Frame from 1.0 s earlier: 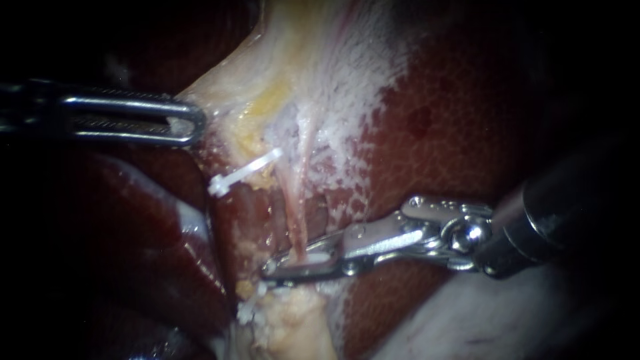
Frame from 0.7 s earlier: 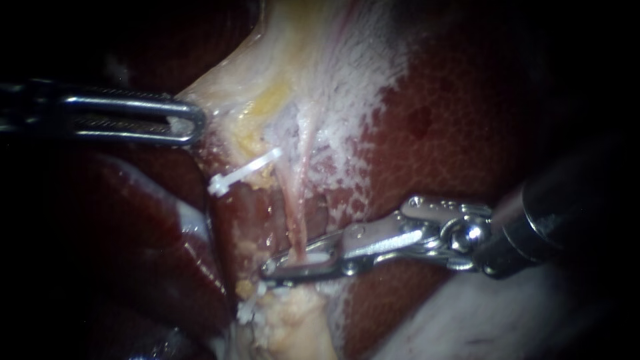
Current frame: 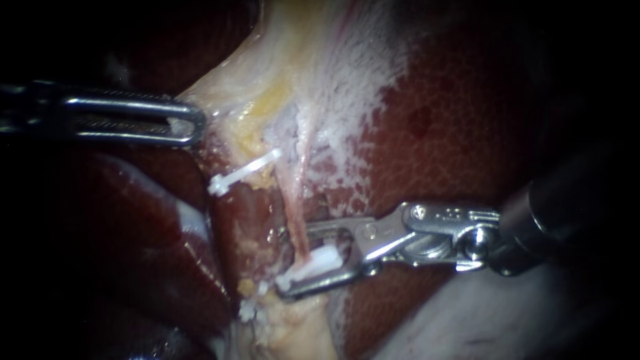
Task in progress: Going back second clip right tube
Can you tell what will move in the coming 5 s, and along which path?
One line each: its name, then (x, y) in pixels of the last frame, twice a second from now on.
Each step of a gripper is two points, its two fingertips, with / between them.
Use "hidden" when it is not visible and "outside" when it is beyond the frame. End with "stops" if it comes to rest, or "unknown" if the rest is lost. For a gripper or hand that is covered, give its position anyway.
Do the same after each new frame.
white surgical clip: (309, 266) (325, 258) (311, 257) (300, 261) (292, 265) (290, 266) (288, 267) (288, 268) (298, 269) stops
thin pink tube: (296, 222) (308, 220) (294, 220) (288, 221) (283, 222) (283, 223) (282, 223) (284, 224) (293, 223) stops
right gripper: (283, 235)/(279, 294) (309, 226)/(310, 290) (297, 224)/(292, 289) (281, 226)/(276, 290) (269, 227)/(262, 291) (268, 229)/(260, 292) (267, 231)/(257, 293) (268, 234)/(258, 296) (281, 246)/(275, 308) (288, 249)/(285, 313) (314, 226)/(315, 290)

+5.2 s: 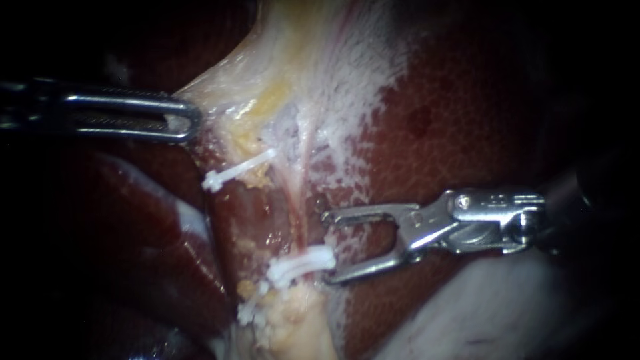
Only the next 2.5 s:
white surgical clip: (301, 264) (306, 263) (310, 263) (315, 262) stops
white surgical clip: (239, 170) (253, 174) (266, 179) (281, 182) (300, 184) (305, 185)
pale gallbladder: (270, 87) (277, 89) (284, 91) (291, 92) (302, 94) (304, 95)
thin pink tube: (298, 222) (304, 222) (311, 223) (317, 223) stops
left gripper: (199, 117)/(197, 127) (212, 124)/(209, 134) (225, 131)/(222, 141) (241, 138)/(238, 148) (267, 141)/(264, 151) (270, 143)/(267, 153)
right gripper: (324, 217)/(327, 281) (349, 204)/(352, 271) (373, 191)/(376, 261) (394, 181)/(397, 254) stops

